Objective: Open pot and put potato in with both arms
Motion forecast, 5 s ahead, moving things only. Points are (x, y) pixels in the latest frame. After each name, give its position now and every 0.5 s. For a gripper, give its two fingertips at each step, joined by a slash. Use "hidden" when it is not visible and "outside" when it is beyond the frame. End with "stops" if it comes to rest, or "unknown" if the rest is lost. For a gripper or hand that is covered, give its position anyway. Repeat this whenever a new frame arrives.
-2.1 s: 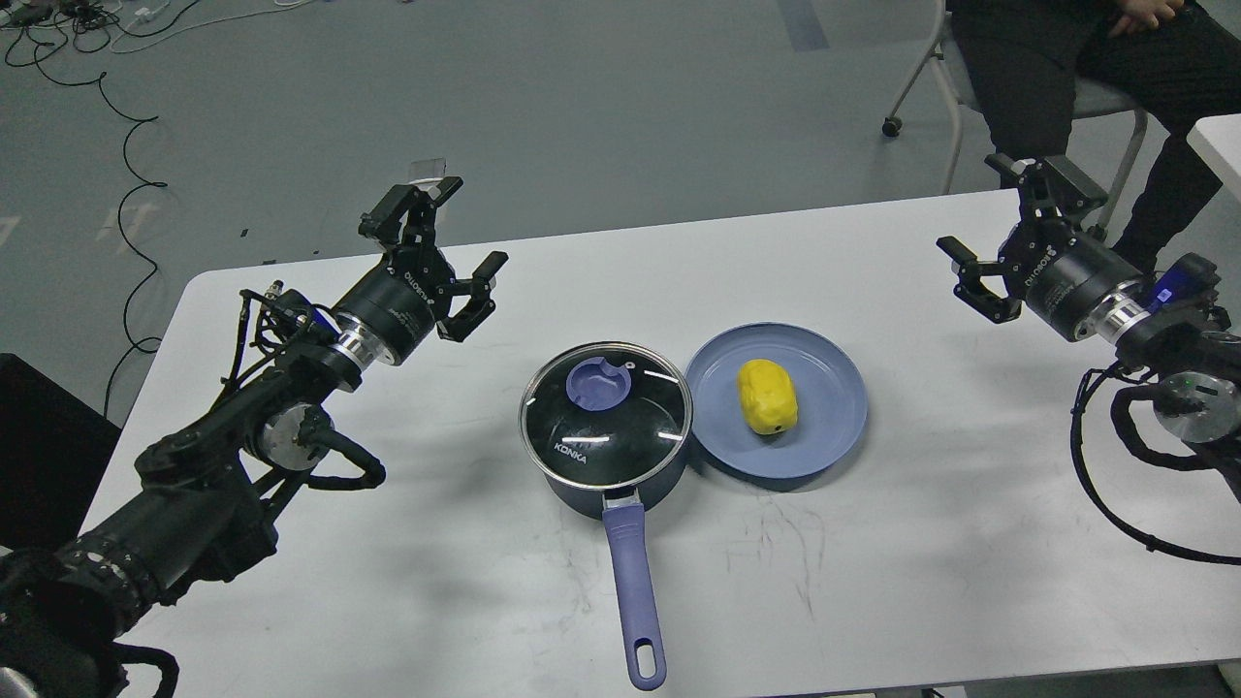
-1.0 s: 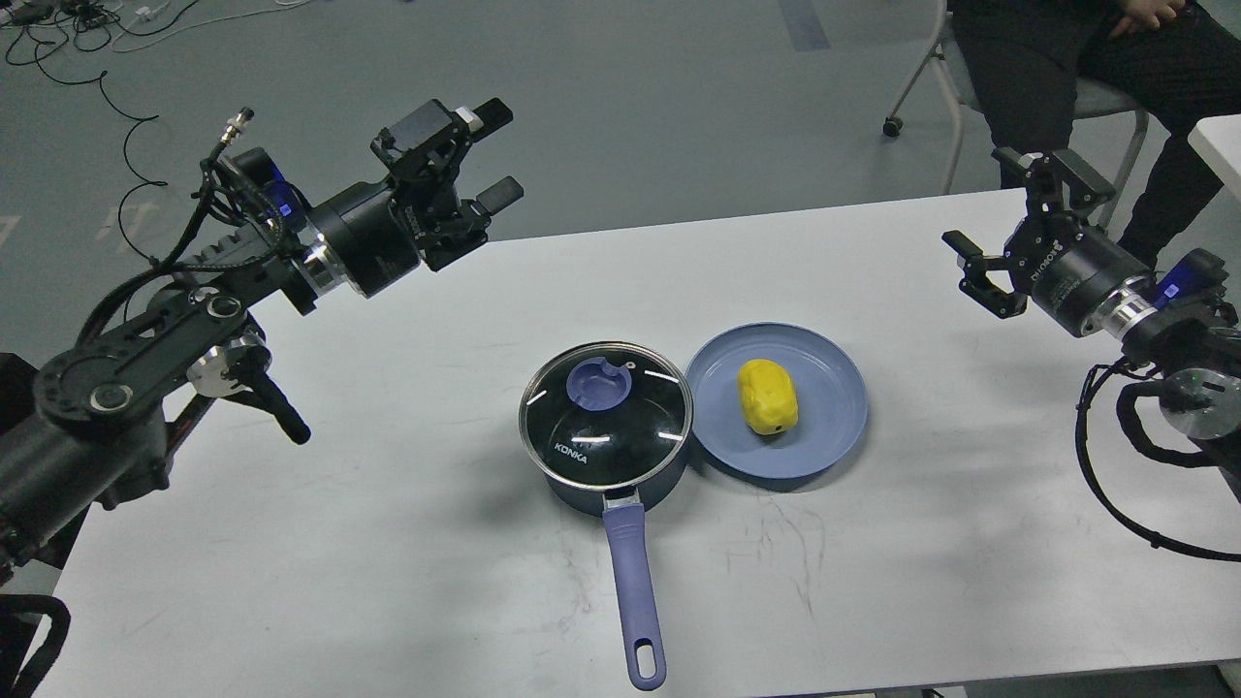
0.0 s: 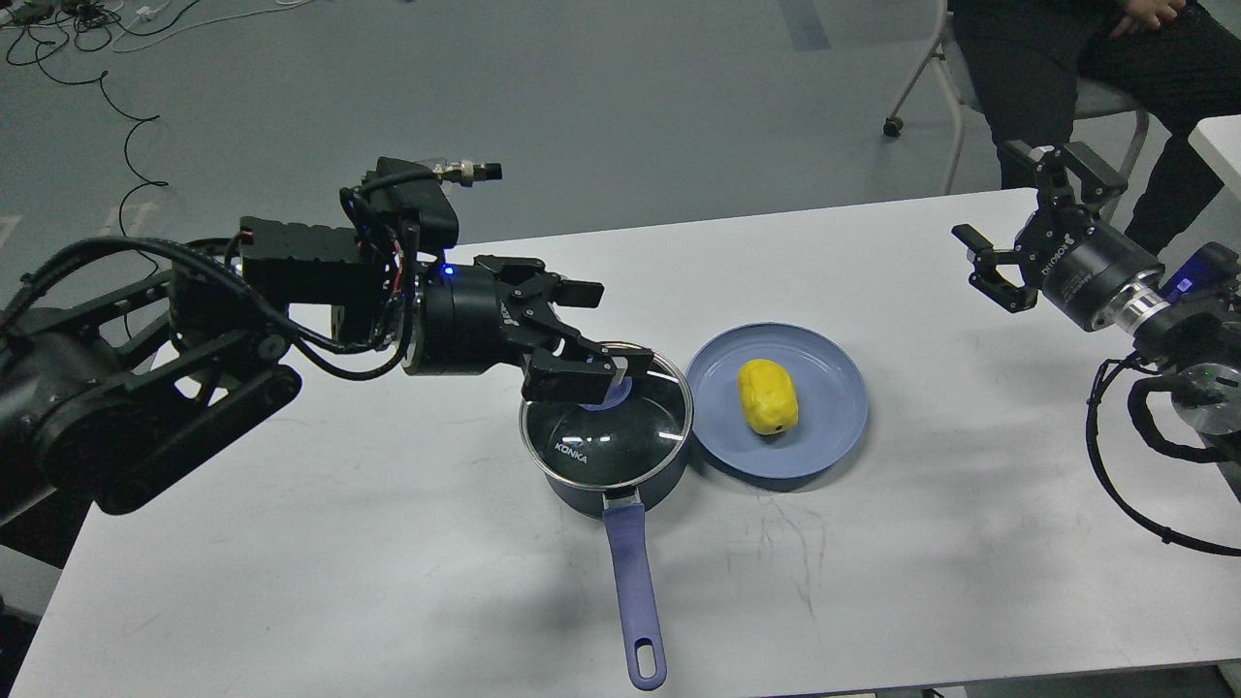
glass pot lid with blue knob: (605, 415) (605, 415) (605, 415) (605, 415) (605, 415) (599, 394) (480, 346) (411, 418) (381, 457) (390, 467) (390, 471)
robot's left gripper: (654, 374)/(611, 312) (671, 396)/(627, 339) (665, 418)/(622, 361) (652, 421)/(609, 367) (646, 418)/(616, 381) (629, 380)/(619, 368) (501, 332)/(488, 321) (434, 406)/(420, 396) (403, 438)/(386, 429) (419, 458)/(383, 439) (421, 424)/(369, 408)
robot's right gripper: (1006, 146)/(956, 224) (1013, 145)/(963, 223) (1015, 145)/(965, 223) (1017, 144)/(966, 222) (1017, 144)/(966, 222) (1022, 143)/(972, 221) (1028, 141)/(978, 220) (1032, 140)/(981, 219) (1038, 138)/(986, 217) (1043, 134)/(990, 214) (1044, 130)/(992, 210)

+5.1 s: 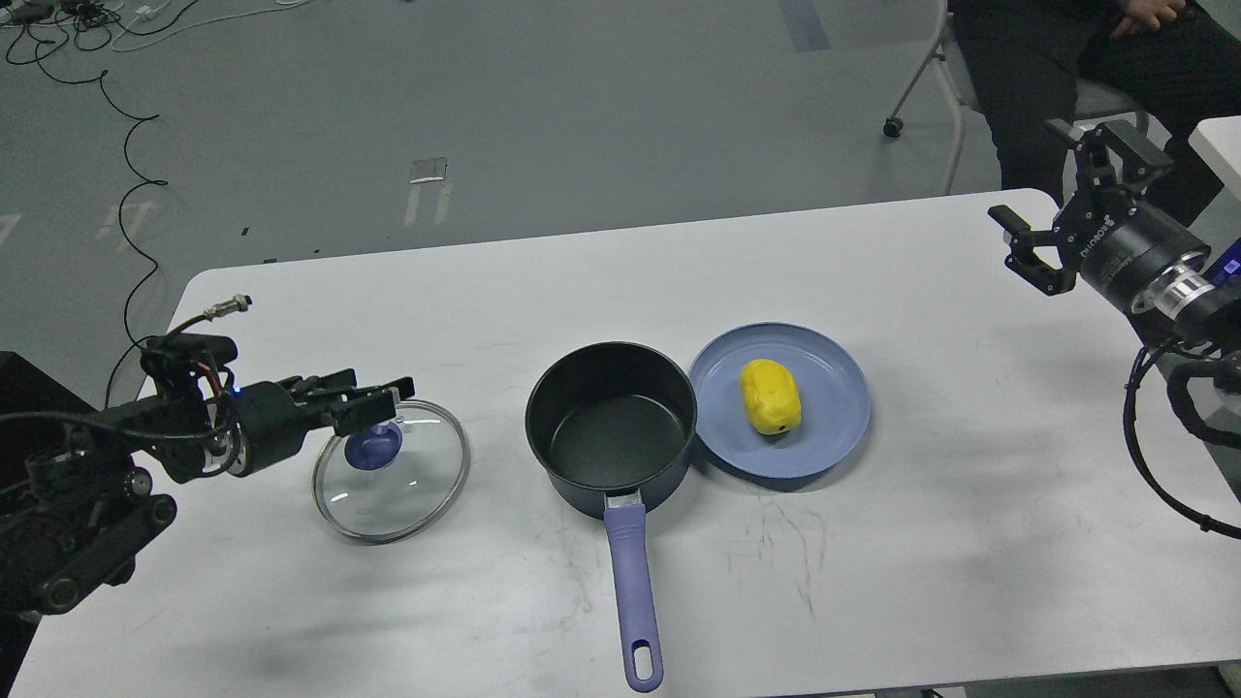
yellow potato: (770, 396) (770, 396) (770, 396) (770, 396) (770, 396) (770, 396) (770, 396) (770, 396) (767, 397) (753, 386) (708, 318)
robot's left gripper: (418, 379)/(367, 374) (411, 179)/(393, 223) (467, 148)/(448, 192) (490, 139)/(472, 184) (485, 137)/(467, 182) (477, 136)/(459, 181) (481, 138)/(462, 182) (476, 137)/(458, 182) (468, 133)/(451, 178) stops
robot's right gripper: (1044, 123)/(991, 204) (922, 66)/(926, 142) (835, 219)/(878, 254) (778, 321)/(836, 316) (757, 379)/(814, 352) (749, 400)/(804, 366) (746, 414)/(801, 381) (747, 417)/(801, 385) (748, 423)/(782, 402) (748, 406)/(769, 393) (691, 325)/(715, 313)

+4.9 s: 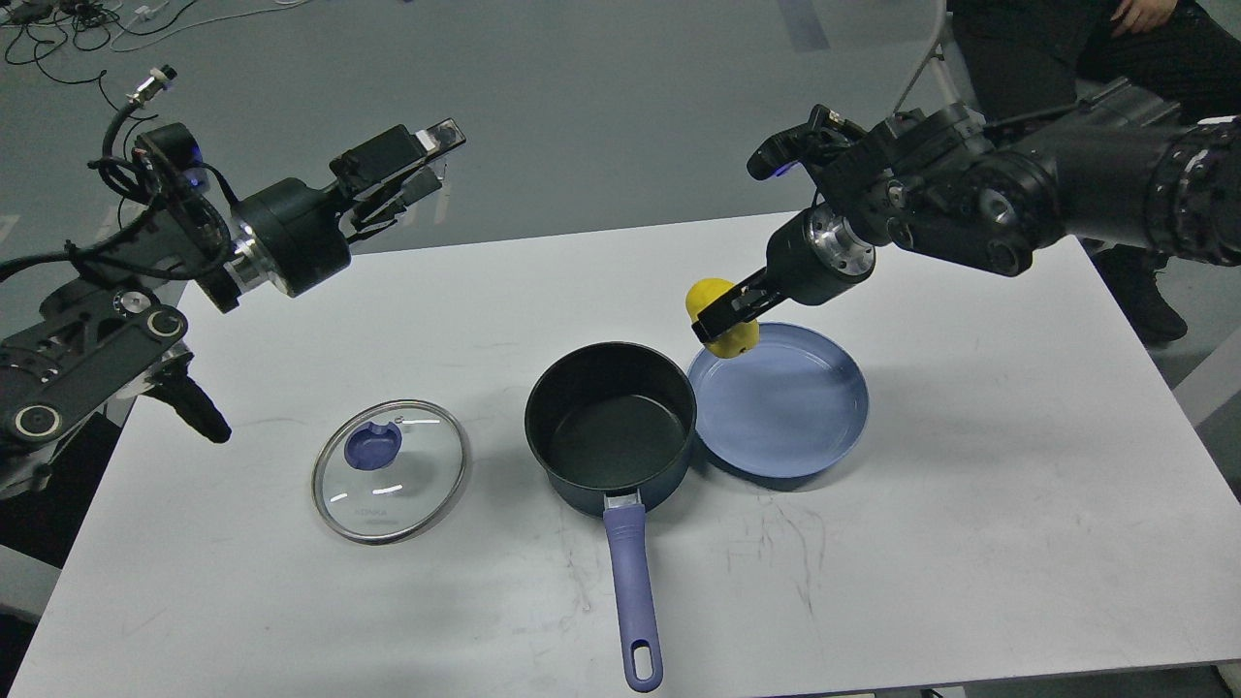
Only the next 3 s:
yellow potato: (721, 316) (644, 330) (648, 351) (652, 374) (640, 401) (623, 390) (619, 453)
robot's left gripper: (461, 130)/(444, 175) (461, 130)/(444, 175) (461, 131)/(444, 176) (460, 130)/(444, 175) (461, 131)/(444, 176) (466, 134)/(449, 178) (492, 138)/(477, 185)
robot's right gripper: (712, 338)/(735, 325) (630, 350)/(657, 335) (633, 360)/(662, 345) (637, 393)/(666, 379) (616, 400)/(671, 375) (575, 350)/(635, 328) (730, 127)/(771, 173)

